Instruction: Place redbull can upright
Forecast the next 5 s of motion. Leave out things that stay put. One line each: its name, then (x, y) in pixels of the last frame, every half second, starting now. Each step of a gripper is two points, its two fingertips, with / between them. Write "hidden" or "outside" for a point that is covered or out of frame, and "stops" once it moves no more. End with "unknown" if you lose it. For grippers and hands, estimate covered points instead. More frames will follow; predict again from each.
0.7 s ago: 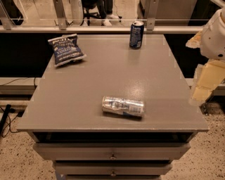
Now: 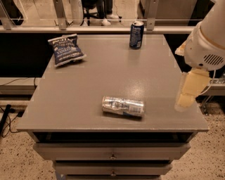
silver and blue Red Bull can: (123, 107) (123, 107) (123, 107) (123, 107) (123, 107) (123, 107) (123, 102) (122, 89) (120, 64) (118, 65) (127, 69)
robot gripper with yellow fingers: (180, 109)/(184, 75) (155, 113)/(160, 81) (137, 120)/(142, 88) (123, 127)/(129, 94) (111, 130)/(119, 97) (107, 121)/(114, 98) (107, 110)/(113, 93) (106, 94)/(111, 78) (105, 68)/(108, 52) (103, 70)/(106, 54) (114, 73)/(116, 57)

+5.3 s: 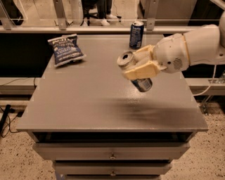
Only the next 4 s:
silver and blue Red Bull can: (135, 72) (141, 74) (144, 75) (147, 76) (147, 78) (146, 80) (144, 83) (146, 85) (146, 86)
robot gripper with yellow fingers: (124, 75)/(126, 60) (132, 76)/(134, 61) (136, 76)/(139, 63) (139, 77)/(142, 63) (140, 78)/(143, 64) (139, 80)/(142, 67) (138, 84)/(141, 70) (141, 91)/(144, 70) (167, 107)/(160, 66)

